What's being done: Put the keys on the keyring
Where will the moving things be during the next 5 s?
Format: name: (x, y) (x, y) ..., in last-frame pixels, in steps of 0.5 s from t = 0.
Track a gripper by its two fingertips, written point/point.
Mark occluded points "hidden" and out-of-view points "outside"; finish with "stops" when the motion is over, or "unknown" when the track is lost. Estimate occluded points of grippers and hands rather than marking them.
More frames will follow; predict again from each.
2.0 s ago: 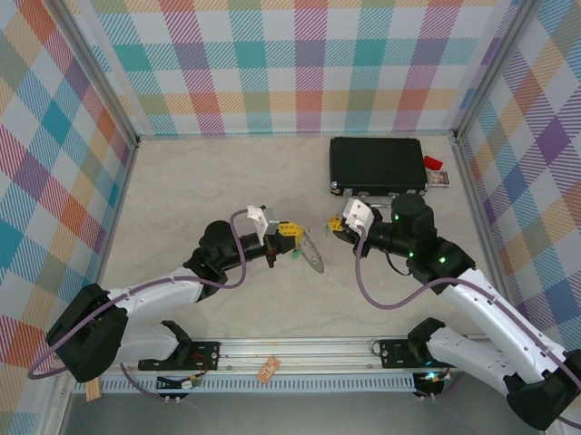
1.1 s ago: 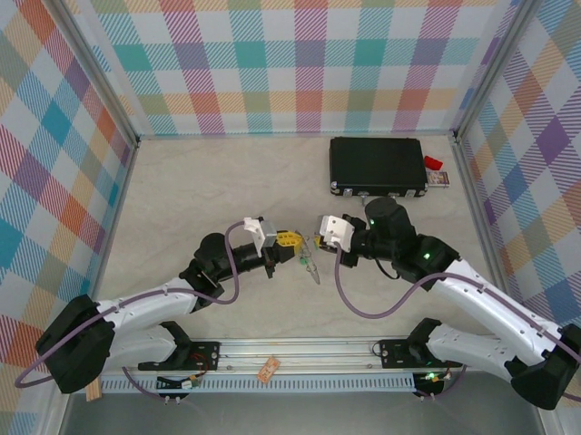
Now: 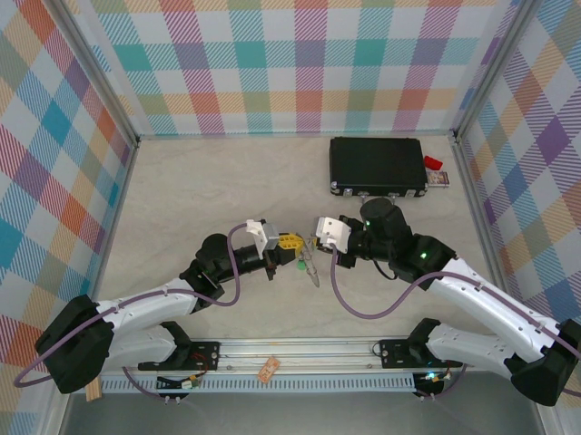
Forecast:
metal keyring disc with rings: (310, 261) (309, 265) (312, 269) stops
second key with green tag: (313, 242) (316, 245) (316, 249) (315, 253) (313, 255) (312, 257) (311, 259) stops
robot's left gripper: (303, 242)/(303, 242) (304, 245)/(304, 245) (304, 250)/(304, 250) (304, 252)/(304, 252) stops
robot's right gripper: (315, 240)/(315, 239) (317, 241)/(317, 240) (319, 242)/(319, 242) (320, 245)/(320, 244) (316, 250)/(316, 250) stops

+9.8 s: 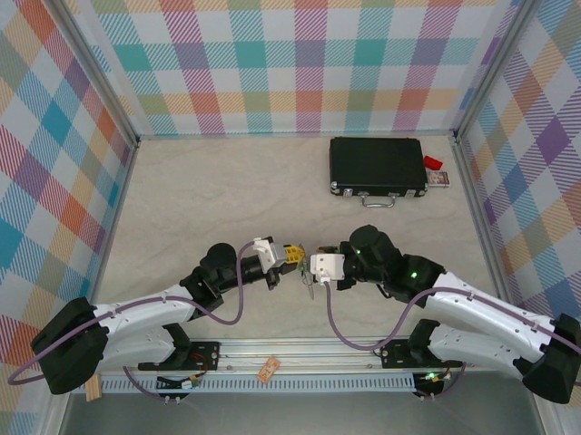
metal keyring disc with rings: (308, 274) (310, 273) (313, 255) (306, 257) (306, 256) (307, 256) (310, 263) (318, 254) (316, 263) stops
key with green tag: (303, 268) (301, 269) (308, 256) (297, 252) (301, 250) (303, 251) (303, 265) (310, 259) (305, 266) stops
second key with green tag: (310, 271) (315, 260) (309, 244) (310, 244) (309, 247) (307, 247) (302, 251) (303, 245) (300, 256) (304, 256) (306, 256)
robot's left gripper: (304, 254)/(304, 254) (306, 251)/(306, 251) (303, 233)/(303, 233) (301, 234)/(301, 234) (301, 234)/(301, 234) (301, 235)/(301, 235) (300, 234)/(301, 236) (295, 231)/(298, 237) (300, 235)/(302, 241) (306, 239)/(308, 244) (308, 240)/(310, 244)
robot's right gripper: (316, 265)/(316, 256) (320, 259)/(324, 247) (325, 245)/(334, 234) (313, 232)/(317, 226) (309, 237)/(312, 233) (308, 238)/(310, 235) (310, 238)/(310, 238) (319, 235)/(319, 234) (316, 241)/(316, 241) stops

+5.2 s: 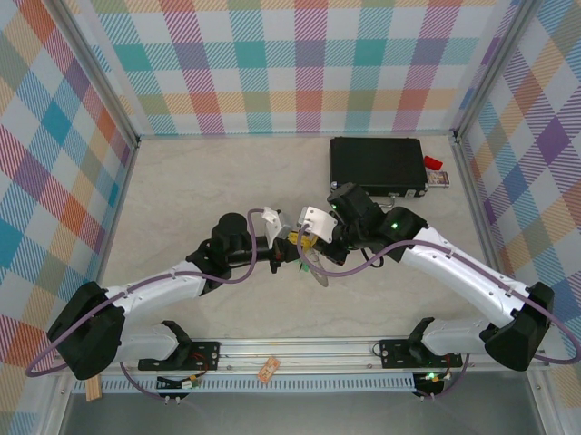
metal keyring disc with rings: (317, 266) (315, 260) (313, 254) (312, 250) stops
key with green tag: (304, 266) (306, 261) (308, 256) (309, 253) (308, 251) (305, 250) (299, 252) (296, 253) (304, 250) stops
second key with green tag: (306, 257) (310, 249) (314, 241) (316, 235) stops
robot's left gripper: (309, 243)/(309, 243) (310, 237)/(310, 237) (309, 227)/(309, 227) (310, 226)/(310, 226) (309, 225)/(309, 225) stops
robot's right gripper: (314, 243)/(314, 243) (318, 241)/(321, 233) (325, 237)/(329, 229) (318, 238)/(322, 229) (316, 243)/(322, 231) (317, 239)/(318, 237) (315, 239)/(317, 235) (313, 236)/(313, 236) (313, 243)/(315, 238) (325, 237)/(330, 228) (317, 229)/(321, 222)

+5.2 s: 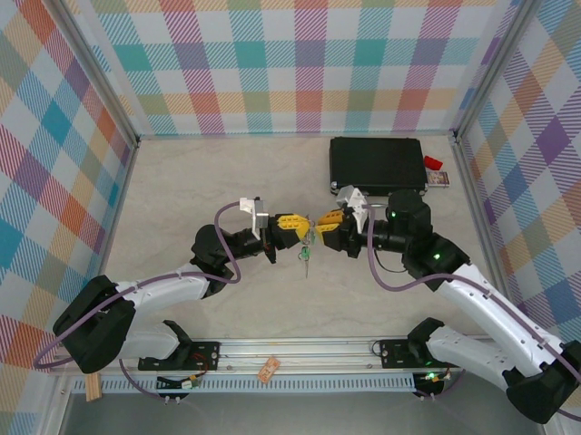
metal keyring disc with rings: (308, 248) (308, 249) (308, 250) (307, 249) (310, 251) (313, 248) (312, 267) (311, 265) (314, 267) (313, 270) (312, 265)
key with green tag: (305, 251) (307, 251) (310, 252) (305, 248) (308, 254) (313, 248) (310, 270) (310, 260) (312, 261) (309, 269) (304, 266)
second key with green tag: (312, 236) (312, 237) (311, 239) (310, 238) (310, 237) (313, 237) (306, 255) (308, 255) (310, 256) (310, 259) (310, 253)
robot's left gripper: (308, 222)/(308, 222) (308, 222)/(308, 222) (308, 223)/(308, 223) (308, 222)/(308, 222) (303, 219)/(305, 225) (299, 229)/(302, 235) (301, 238)/(303, 244) (308, 241)/(309, 245) (310, 244)/(311, 246) (311, 247)/(311, 247) (309, 243)/(310, 243)
robot's right gripper: (315, 229)/(318, 223) (312, 228)/(314, 222) (311, 229)/(314, 222) (313, 226)/(313, 226) (317, 229)/(317, 229) (317, 230)/(317, 230) (315, 246)/(315, 246) (314, 247)/(314, 247) (314, 248)/(314, 248) (315, 249)/(315, 249) (315, 245)/(317, 235)

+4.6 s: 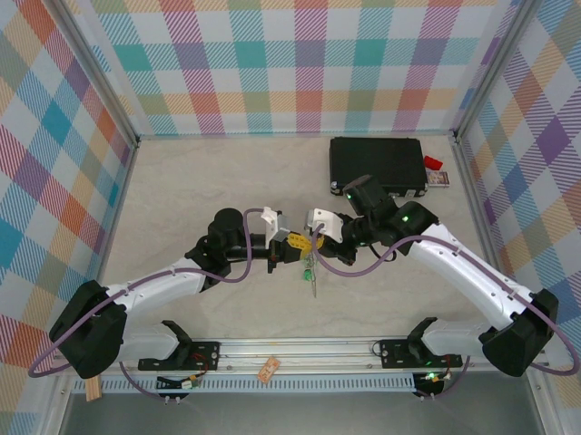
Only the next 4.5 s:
metal keyring disc with rings: (313, 270) (311, 264) (311, 250) (313, 247) (314, 247) (313, 247) (310, 247) (310, 247) (310, 249) (303, 252)
key with green tag: (308, 271) (303, 265) (303, 250) (310, 249) (312, 251) (311, 251) (308, 250) (313, 248) (307, 250) (309, 254)
second key with green tag: (310, 259) (310, 252) (312, 237) (311, 235) (309, 237) (309, 237) (309, 236) (309, 236) (307, 239) (311, 242)
robot's left gripper: (311, 247)/(311, 247) (310, 239)/(310, 239) (308, 223)/(308, 223) (308, 222)/(308, 222) (308, 222)/(308, 222) (307, 222)/(307, 222) (307, 222)/(307, 222) (307, 222)/(307, 222) (307, 222)/(307, 222) (305, 217)/(307, 225)
robot's right gripper: (315, 248)/(315, 248) (317, 244)/(319, 234) (322, 236)/(328, 227) (319, 221)/(323, 216) (318, 224)/(319, 223) (316, 225)/(316, 225) (316, 227)/(319, 223) (315, 231)/(318, 224) (310, 230)/(311, 228) (313, 229)/(313, 229)

